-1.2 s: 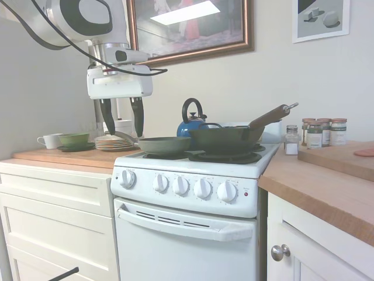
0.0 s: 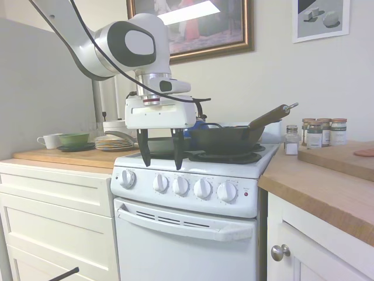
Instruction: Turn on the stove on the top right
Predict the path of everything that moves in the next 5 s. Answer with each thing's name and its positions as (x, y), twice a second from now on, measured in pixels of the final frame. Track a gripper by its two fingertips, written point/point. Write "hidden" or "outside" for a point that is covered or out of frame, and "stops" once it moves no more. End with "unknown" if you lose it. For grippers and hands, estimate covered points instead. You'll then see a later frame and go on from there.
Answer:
gripper: (177, 166)/(152, 164) (202, 170)/(174, 169) (199, 173)/(178, 172) (194, 175)/(184, 174) (189, 176)/(189, 176) (191, 181)/(191, 181) (193, 184)/(193, 184) (195, 182)/(195, 182) (199, 180)/(199, 180) stops

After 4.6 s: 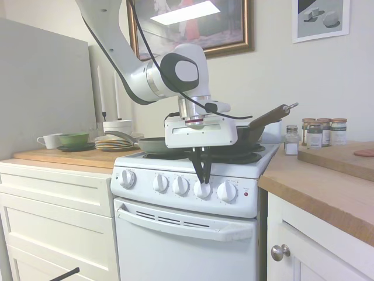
gripper: (204, 180)/(204, 180) (201, 179)/(201, 179) (199, 181)/(199, 181) (195, 184)/(195, 184) (194, 191)/(194, 191) (196, 194)/(196, 194) (195, 195)/(195, 195) (188, 190)/(188, 190) (177, 181)/(177, 181) (174, 178)/(167, 177) (173, 173)/(157, 171)

